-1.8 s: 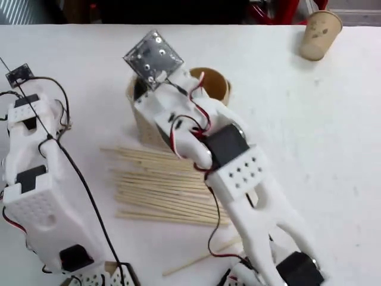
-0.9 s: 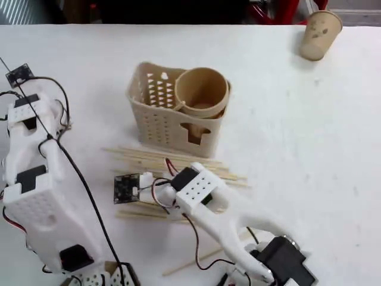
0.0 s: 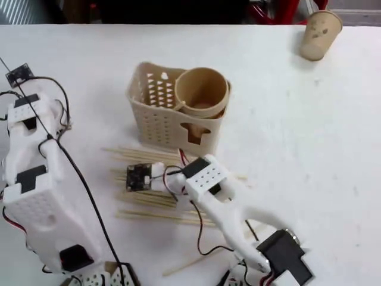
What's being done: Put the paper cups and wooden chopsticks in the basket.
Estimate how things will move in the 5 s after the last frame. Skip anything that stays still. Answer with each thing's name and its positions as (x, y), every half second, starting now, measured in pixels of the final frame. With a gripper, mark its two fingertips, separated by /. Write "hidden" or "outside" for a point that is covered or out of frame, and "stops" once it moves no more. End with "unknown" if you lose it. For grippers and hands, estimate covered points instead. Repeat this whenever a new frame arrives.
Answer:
wooden chopstick: (193, 178) (193, 178) (193, 178) (193, 175) (193, 174) (184, 150) (169, 111) (153, 72) (147, 54) (148, 52) (150, 53)
wooden chopstick: (179, 175) (179, 175) (179, 175) (176, 174) (175, 173) (173, 154) (169, 122) (165, 90) (159, 70) (152, 57) (153, 67)
right gripper: (179, 194)/(179, 180) (177, 189)/(178, 176) (176, 184)/(177, 173) (177, 176)/(178, 169) (178, 175)/(179, 169) (174, 156)/(176, 151) (169, 122)/(172, 117) (163, 88)/(169, 83) (155, 65)/(162, 61) (146, 49)/(154, 46) (147, 57)/(155, 55)

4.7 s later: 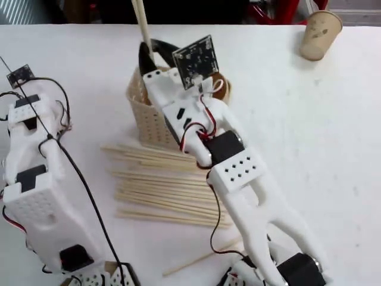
wooden chopstick: (148, 51) (152, 53) (152, 80) (150, 88) stops
wooden chopstick: (149, 52) (157, 78) (153, 90) stops
wooden chopstick: (180, 193) (180, 193) (180, 193) (180, 193) (180, 193) (180, 193) (180, 193) (170, 186) (141, 174) (142, 177) (151, 176)
wooden chopstick: (175, 197) (175, 197) (175, 197) (175, 197) (175, 197) (175, 197) (175, 196) (166, 186) (136, 169) (137, 177) (146, 176)
wooden chopstick: (178, 203) (178, 203) (178, 203) (178, 203) (178, 203) (178, 203) (177, 201) (168, 189) (141, 177) (139, 183) (148, 181)
wooden chopstick: (170, 207) (170, 207) (170, 207) (170, 207) (170, 207) (170, 207) (170, 207) (165, 206) (146, 199) stops
left gripper: (48, 113)/(43, 112) (48, 113)/(43, 112) (48, 113)/(43, 112) (57, 107)/(43, 99) (103, 174)/(97, 157) (133, 199)/(132, 179) (144, 200)/(143, 183) (138, 192)/(137, 186) (110, 185)/(109, 179) (113, 189)/(112, 181) (126, 188)/(124, 177)
right gripper: (143, 42)/(151, 40) (151, 67)/(159, 64) (165, 89)/(181, 83) (230, 161)/(245, 152) (245, 192)/(258, 183) (246, 196)/(258, 188) (251, 196)/(263, 188) stops

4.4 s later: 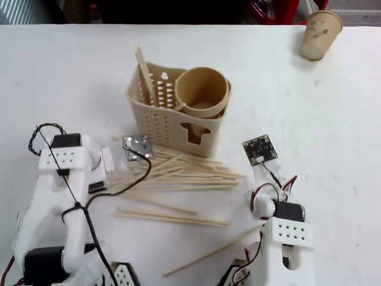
wooden chopstick: (141, 177) (149, 176) (158, 176) (164, 174) (164, 173) (145, 133) (127, 94) (118, 60) (123, 36) (152, 45) (153, 86)
wooden chopstick: (136, 178) (144, 177) (153, 176) (158, 174) (158, 172) (141, 134) (123, 96) (117, 62) (125, 37) (154, 46) (152, 93)
wooden chopstick: (137, 183) (147, 181) (156, 180) (162, 178) (162, 176) (145, 136) (127, 96) (120, 62) (127, 36) (155, 45) (167, 87)
wooden chopstick: (146, 200) (146, 200) (146, 200) (146, 201) (146, 202) (144, 192) (143, 183) (136, 180) (123, 187) stops
left gripper: (111, 189)/(110, 182) (123, 188)/(122, 178) (135, 187)/(134, 173) (143, 183)/(142, 170) (145, 177)/(144, 171) (128, 140)/(126, 134) (112, 103)/(108, 97) (112, 62)/(105, 58) (136, 17)/(126, 17) (162, 24)/(151, 23) (151, 44)/(126, 39)

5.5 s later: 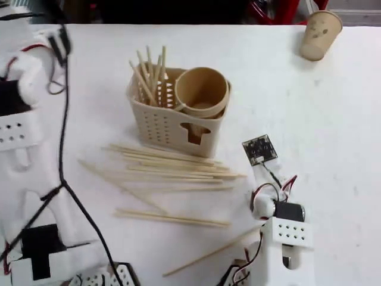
wooden chopstick: (177, 190) (177, 190) (177, 190) (177, 190) (177, 190) (177, 190) (177, 190) (177, 190) (177, 190) (177, 190) (181, 177)
left gripper: (64, 27)/(39, 29) (39, 98)/(23, 101) (15, 134)/(5, 140) (13, 134)/(4, 140) (10, 137)/(1, 143) stops
right gripper: (253, 195)/(265, 188) (215, 206)/(223, 192) (182, 223)/(182, 209) (177, 223)/(179, 210) (177, 220)/(179, 210) (182, 210)/(186, 198) (194, 188)/(199, 176) (194, 193)/(198, 181) (190, 195)/(195, 182) (183, 193)/(186, 181) (186, 181)/(188, 175)

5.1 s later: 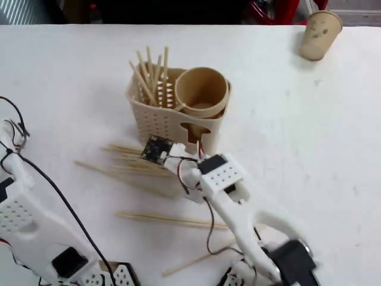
wooden chopstick: (182, 174) (167, 105) (130, 54) (143, 80) (149, 93) stops
wooden chopstick: (175, 219) (175, 219) (175, 219) (175, 219) (175, 219) (175, 219) (175, 220) (172, 221) (170, 222) (167, 228) (167, 229)
wooden chopstick: (171, 220) (171, 220) (171, 220) (171, 220) (171, 220) (171, 220) (171, 221) (169, 225) (169, 226) (168, 230) (168, 231)
right gripper: (187, 178)/(189, 173) (173, 115)/(178, 110) (127, 57)/(134, 54) (138, 78)/(150, 71) (162, 140)/(171, 128) (182, 199)/(185, 184) (188, 224)/(189, 210) (190, 225)/(193, 214) (181, 224)/(184, 214) (175, 232)/(176, 224) (175, 234)/(176, 227)

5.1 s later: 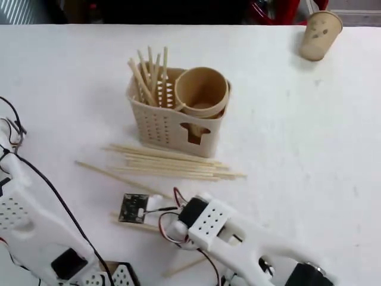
wooden chopstick: (167, 229) (174, 208) (177, 200) (177, 197) (176, 199) (176, 201) (162, 168) (126, 88) (106, 53) (125, 56) (151, 93)
wooden chopstick: (168, 231) (173, 218) (175, 213) stops
right gripper: (175, 234)/(176, 228) (187, 209)/(189, 202) (190, 198)/(193, 190) (188, 195)/(190, 186) (181, 199)/(183, 186) (179, 205)/(181, 195) (166, 172)/(168, 167) (131, 97)/(136, 92) (110, 61)/(116, 56) (132, 71)/(139, 66) (148, 100)/(163, 91)

